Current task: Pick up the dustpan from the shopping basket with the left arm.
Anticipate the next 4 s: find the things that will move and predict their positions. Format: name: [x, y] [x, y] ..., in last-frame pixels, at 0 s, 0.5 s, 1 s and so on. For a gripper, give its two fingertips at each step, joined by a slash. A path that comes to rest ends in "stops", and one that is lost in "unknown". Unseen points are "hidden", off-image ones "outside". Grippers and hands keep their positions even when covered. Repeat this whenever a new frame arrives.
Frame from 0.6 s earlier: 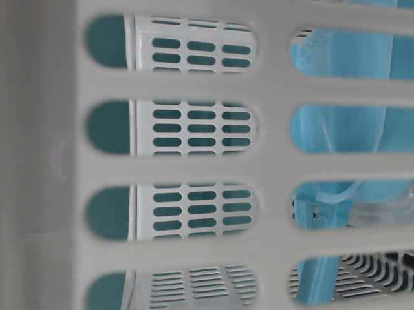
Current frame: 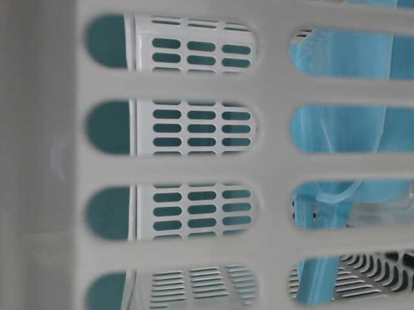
blue plastic dustpan: [356, 126] [356, 126] [356, 126] [356, 126] [278, 129] [186, 132] hidden hidden [63, 139]
black robot gripper: outside outside [343, 230]/[346, 249] [359, 228]/[365, 246] [297, 225]/[299, 247] [213, 222]/[210, 249] outside outside [100, 231]/[94, 252]

